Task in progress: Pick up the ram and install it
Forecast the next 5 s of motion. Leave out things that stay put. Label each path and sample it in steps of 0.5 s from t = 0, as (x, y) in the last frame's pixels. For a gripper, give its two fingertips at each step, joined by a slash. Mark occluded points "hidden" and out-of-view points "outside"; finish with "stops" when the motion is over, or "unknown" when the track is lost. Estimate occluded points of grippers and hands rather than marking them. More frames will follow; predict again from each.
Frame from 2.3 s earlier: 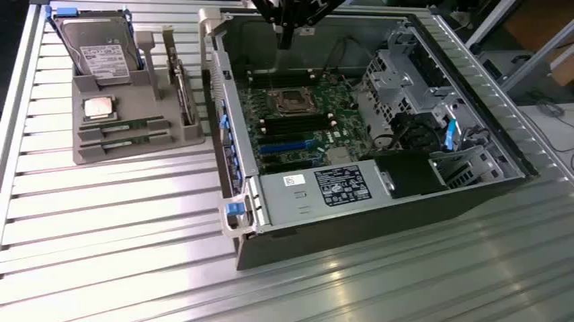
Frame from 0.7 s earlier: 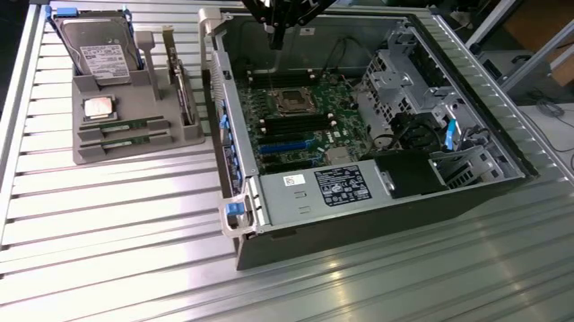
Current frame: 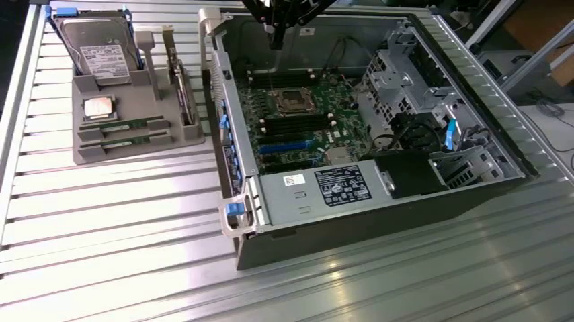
black robot gripper: (273, 49)/(279, 49) (272, 49)/(278, 49) (270, 49)/(276, 49) (267, 49)/(273, 49) (265, 49)/(271, 49) (262, 49)/(268, 49) (259, 49)/(266, 49) (258, 49)/(264, 49) (256, 49)/(263, 49) stops

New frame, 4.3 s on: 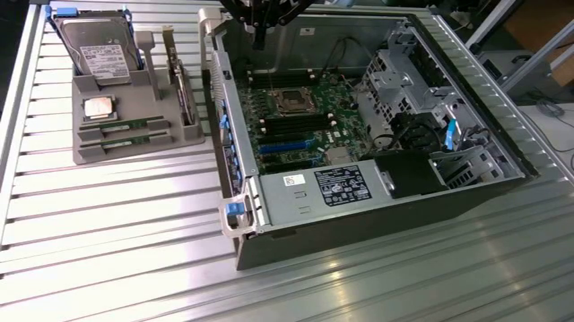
black robot gripper: (256, 49)/(262, 49) (254, 49)/(260, 49) (252, 49)/(258, 49) (250, 49)/(256, 49) (248, 49)/(255, 49) (247, 49)/(253, 49) (246, 49)/(253, 49) (245, 49)/(251, 49) (243, 49)/(249, 49) stops

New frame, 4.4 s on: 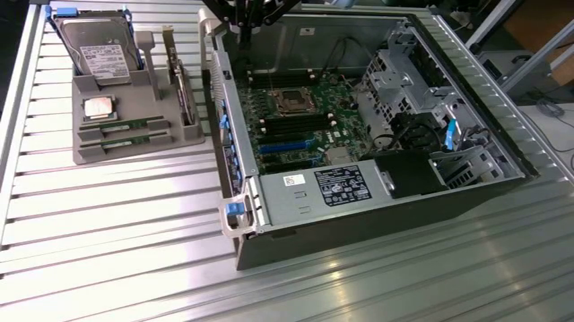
black robot gripper: (241, 49)/(248, 49) (239, 49)/(246, 49) (237, 50)/(243, 50) (235, 50)/(241, 50) (233, 50)/(239, 50) (231, 50)/(237, 50) (229, 50)/(235, 50) (226, 50)/(232, 50) (222, 50)/(228, 50) (218, 50)/(224, 50) (214, 50)/(221, 50)

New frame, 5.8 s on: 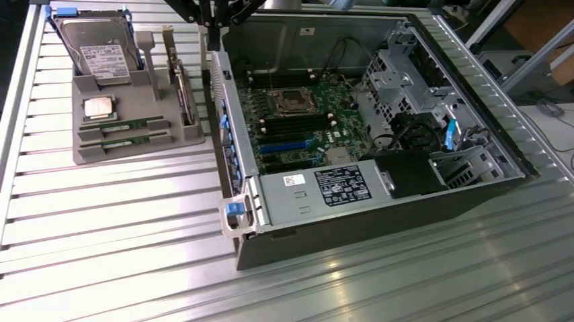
black robot gripper: (211, 50)/(217, 50) (209, 50)/(215, 50) (207, 50)/(213, 50) (205, 50)/(211, 50) (203, 50)/(209, 50) (201, 50)/(207, 50) (199, 51)/(205, 51) (197, 51)/(203, 51) (195, 51)/(201, 51) stops

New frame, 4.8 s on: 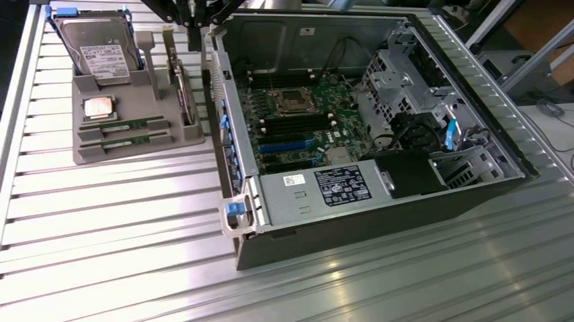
black robot gripper: (192, 51)/(198, 51) (189, 51)/(196, 51) (186, 51)/(193, 51) (183, 51)/(190, 51) (181, 51)/(189, 51) (180, 51)/(187, 51) (178, 51)/(185, 51) (175, 51)/(183, 51) (172, 51)/(179, 51) (169, 51)/(176, 51) (166, 51)/(173, 51)

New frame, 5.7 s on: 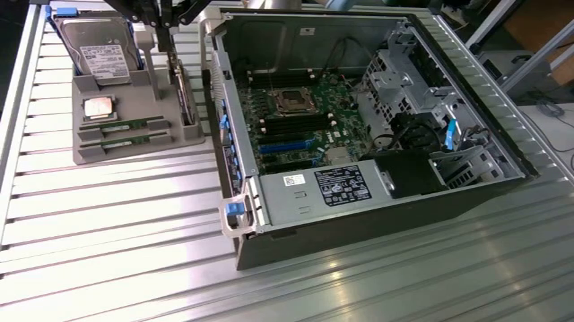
black robot gripper: (161, 51)/(169, 51) (160, 52)/(167, 51) (158, 52)/(165, 51) (155, 52)/(162, 51) (152, 52)/(159, 51) (149, 52)/(156, 52) (146, 52)/(153, 52) (144, 52)/(151, 52) (142, 52)/(149, 52) (137, 52)/(145, 52) (132, 53)/(139, 52)

